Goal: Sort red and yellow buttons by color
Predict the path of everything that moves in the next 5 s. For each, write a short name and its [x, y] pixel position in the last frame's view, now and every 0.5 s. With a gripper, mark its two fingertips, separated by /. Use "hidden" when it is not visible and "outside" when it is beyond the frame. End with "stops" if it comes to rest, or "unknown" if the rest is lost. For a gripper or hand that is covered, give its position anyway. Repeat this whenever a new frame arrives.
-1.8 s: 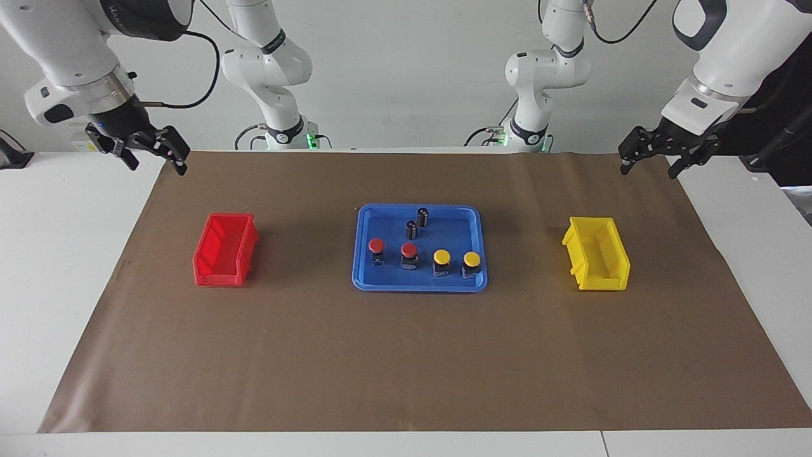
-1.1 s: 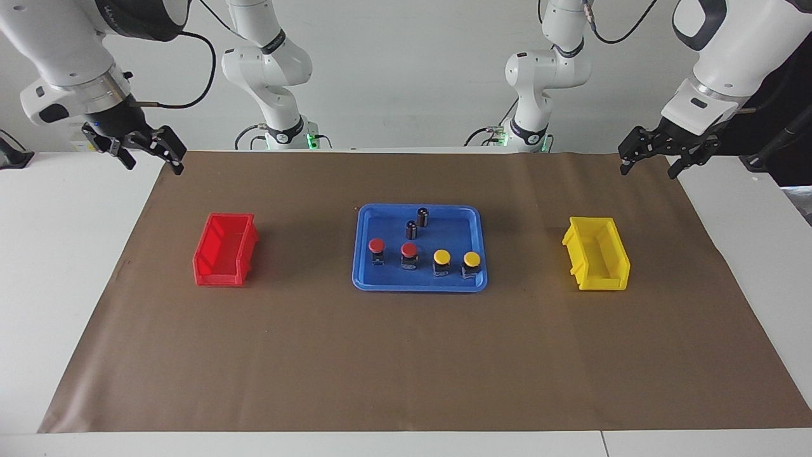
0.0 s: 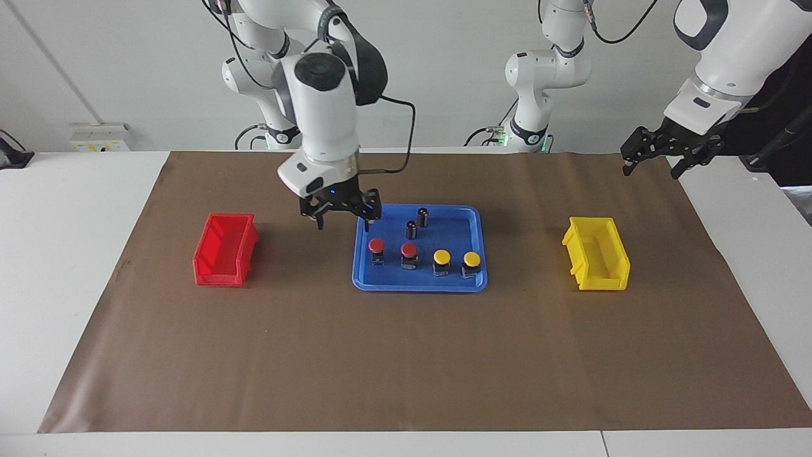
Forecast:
red push button: [377, 250] [377, 250] [377, 250] [377, 250] [376, 249] [282, 222] [228, 220] [219, 224] [222, 228] stops
yellow push button: [471, 264] [471, 264] [471, 264] [471, 264] [471, 264] [471, 264] [471, 264] [471, 264] [471, 264] [476, 256] [518, 243]
robot's left gripper: [629, 173]/[674, 175] [634, 175]/[679, 177] [634, 176]/[680, 179] [633, 177]/[678, 179] [633, 184]/[677, 184] [513, 238]/[541, 235] [479, 260]/[506, 258] [469, 259]/[496, 257] [462, 262]/[485, 261] [463, 262]/[478, 260] [512, 238]/[528, 237]
robot's right gripper: [325, 228]/[367, 231] [357, 252]/[393, 256] [361, 245]/[391, 248] [363, 248]/[387, 250] [367, 247]/[382, 248] [274, 220]/[292, 219] [198, 215]/[215, 213] [206, 222]/[222, 220] [212, 228]/[228, 225] stops

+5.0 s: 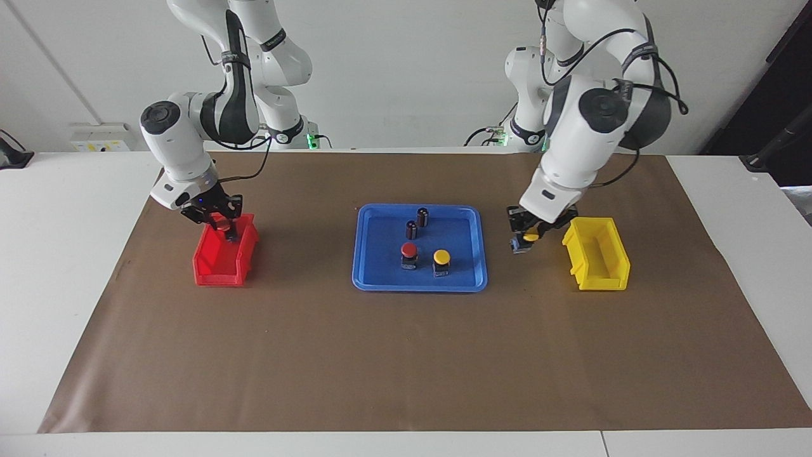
red push button: [409, 255] [409, 255] [409, 255] [409, 255] [409, 255] [409, 255] [408, 255] [401, 255] [351, 252] [241, 250] [213, 254]
yellow push button: [525, 241] [616, 242] [605, 242] [596, 242] stops
robot's left gripper: [520, 237]/[537, 236] [617, 239]/[634, 240] [608, 237]/[624, 237] [591, 241]/[606, 242] [590, 241]/[605, 241] [587, 240]/[612, 241] [619, 215]/[656, 217] [629, 205]/[674, 208] [536, 243]/[576, 246] [446, 245]/[482, 246] [425, 261]/[460, 260]
robot's right gripper: [217, 229]/[232, 226] [209, 227]/[235, 223] [230, 219]/[261, 215] [324, 216]/[357, 216] [383, 236]/[413, 237] [400, 249]/[428, 250] [395, 254]/[422, 254] [399, 253]/[414, 253] [334, 248]/[351, 248] [220, 245]/[238, 243] [197, 254]/[215, 251]

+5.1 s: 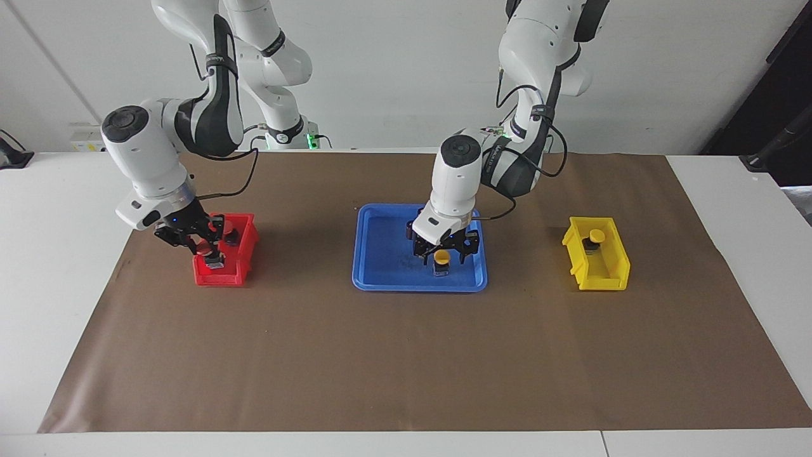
yellow push button: [441, 261] [443, 261] [448, 257] [546, 262] [598, 264] [610, 262] [605, 261] stops
robot's left gripper: [426, 263]/[460, 262] [436, 266]/[451, 264] [440, 261]/[455, 259] [547, 264]/[564, 263] [617, 264]/[634, 265] [611, 265]/[628, 266] [604, 263]/[620, 264] [599, 265]/[615, 266] [598, 266]/[617, 267] [599, 267]/[623, 268] [610, 243]/[653, 246]
robot's right gripper: [196, 252]/[214, 250] [205, 250]/[222, 248] [212, 253]/[228, 251] [202, 251]/[230, 247] [160, 215]/[205, 210] [133, 165]/[180, 162] stops

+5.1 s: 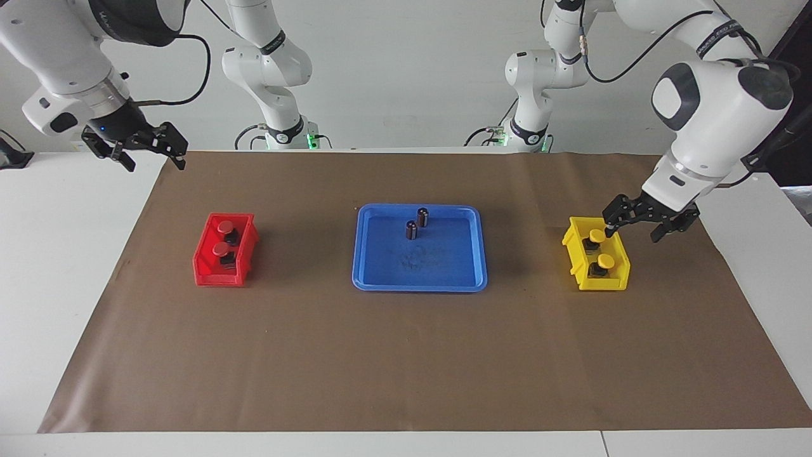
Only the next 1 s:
robot's left gripper: [611, 233]/[654, 237] [615, 181]/[658, 187] [619, 178]/[663, 182]

